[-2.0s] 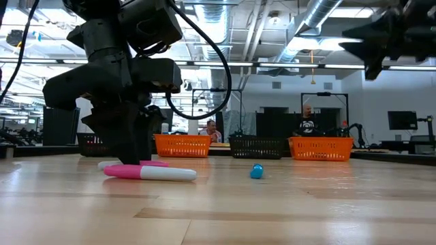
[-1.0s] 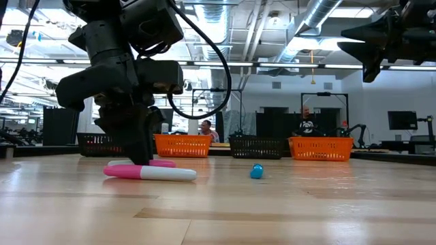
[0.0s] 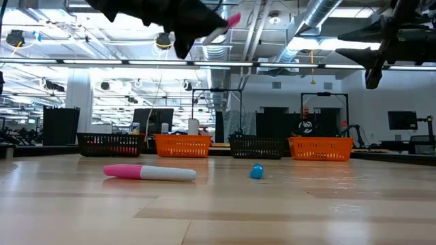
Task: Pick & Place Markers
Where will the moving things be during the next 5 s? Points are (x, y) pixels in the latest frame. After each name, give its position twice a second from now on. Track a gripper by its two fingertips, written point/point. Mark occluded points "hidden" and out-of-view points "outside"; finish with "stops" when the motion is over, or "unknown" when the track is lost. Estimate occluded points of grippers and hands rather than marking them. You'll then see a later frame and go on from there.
pink-capped white marker: (222, 29) (228, 7) hidden hidden hidden hidden hidden hidden hidden hidden (228, 1)
robot's left gripper: (225, 33)/(225, 29) outside outside outside outside outside outside outside outside outside outside
robot's right gripper: (337, 40)/(335, 50) (337, 41)/(335, 50) (336, 42)/(334, 51) (336, 26)/(331, 36) (289, 10)/(286, 22) outside/(244, 8) outside/(221, 1) outside/(217, 0) outside outside (218, 3)/(218, 5)

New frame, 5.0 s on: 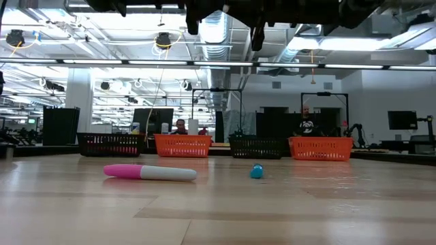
pink-capped white marker: (228, 1) (237, 14) (291, 63) (308, 92) (314, 114) (319, 137) (318, 155) stops
robot's left gripper: outside outside (192, 40)/(192, 22) (180, 68)/(180, 50) (178, 70)/(179, 53) (178, 69)/(179, 51) (178, 69)/(179, 51) (178, 69)/(179, 51) (179, 69)/(179, 51) (179, 66)/(180, 48) (182, 51)/(181, 31)
robot's right gripper: (218, 3)/(218, 5) (225, 20)/(225, 22) (284, 75)/(285, 76) (312, 106)/(312, 107) (318, 123)/(319, 123) (329, 143)/(329, 143) (329, 145)/(330, 144) (315, 128)/(316, 127) (299, 56)/(300, 60) (326, 2)/(323, 10) (353, 1)/(349, 11)

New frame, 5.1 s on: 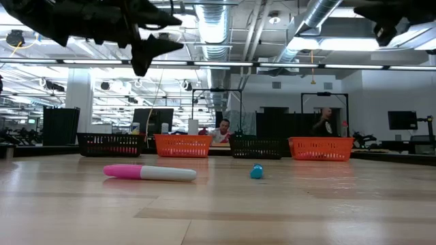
pink-capped white marker: (150, 173) (150, 173) (150, 173) (150, 173) (150, 173) (150, 173) (150, 173) (150, 173) (150, 173) (155, 172) (165, 170)
robot's left gripper: (183, 46)/(181, 26) (195, 29)/(192, 3) (178, 70)/(172, 39) (158, 128)/(147, 107) (161, 140)/(150, 129) (159, 152)/(146, 143) (159, 182)/(147, 181) (160, 184)/(149, 184) (164, 182)/(151, 185) (170, 177)/(158, 184) (167, 179)/(163, 181)
robot's right gripper: (359, 0)/(353, 11) outside/(362, 10) outside/(362, 10) (368, 3)/(362, 14) (368, 3)/(362, 14) (368, 3)/(362, 14) (368, 2)/(362, 13) (368, 2)/(362, 13) (368, 2)/(362, 14) stops

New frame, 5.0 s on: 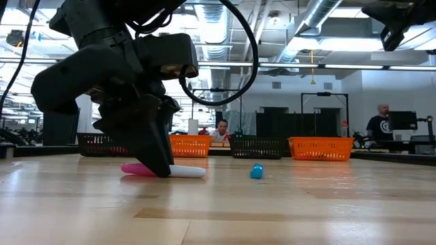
pink-capped white marker: (163, 171) (187, 153) (234, 55) (251, 11) (252, 3) (251, 2) (251, 2) (251, 2) (251, 1) (251, 1) (254, 9)
robot's left gripper: (168, 179)/(163, 182) (187, 163)/(186, 164) (245, 54)/(247, 51) (255, 7)/(256, 4) (253, 1)/outside (253, 0)/outside (253, 0)/outside outside outside outside (247, 6)/outside
robot's right gripper: outside/(362, 10) outside/(363, 10) outside/(362, 9) outside/(333, 14) outside/(300, 0) outside/(276, 2) outside outside outside outside (250, 1)/(250, 3)

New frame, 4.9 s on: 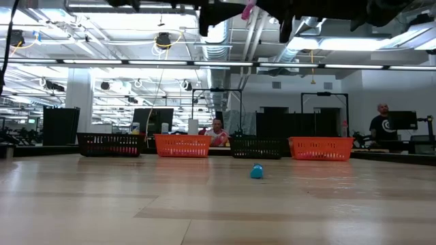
pink-capped white marker: (251, 4) (273, 42) (302, 89) (308, 111) (311, 127) (312, 139) (313, 151) stops
robot's left gripper: (250, 3)/outside (221, 5)/outside (175, 27)/outside (157, 48)/(157, 23) (157, 50)/(158, 26) (157, 51)/(158, 29) (157, 51)/(158, 29) (157, 51)/(158, 29) (157, 51)/(158, 28) (164, 33)/(160, 4) (208, 33)/(209, 1)
robot's right gripper: outside (267, 36)/(268, 37) (294, 83)/(295, 84) (297, 108)/(297, 108) (308, 137)/(308, 137) (311, 141)/(311, 140) (311, 142)/(311, 141) (299, 113)/(299, 113) (296, 32)/(296, 35) outside/(329, 3) outside/(341, 2)

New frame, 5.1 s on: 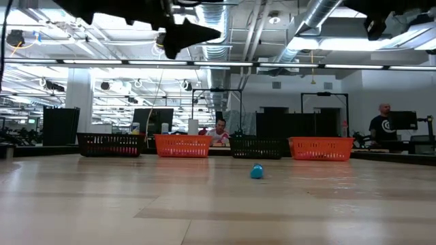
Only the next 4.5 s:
robot's left gripper: (219, 32)/outside (248, 47)/outside (265, 97)/(290, 47) (266, 86)/(290, 34) (257, 73)/(279, 27) (237, 94)/(270, 61) (237, 155)/(280, 135) (226, 169)/(268, 154) (232, 166)/(272, 152) (232, 166)/(272, 152)
robot's right gripper: outside/(343, 4) outside/(347, 1) outside outside outside outside/(349, 0) stops

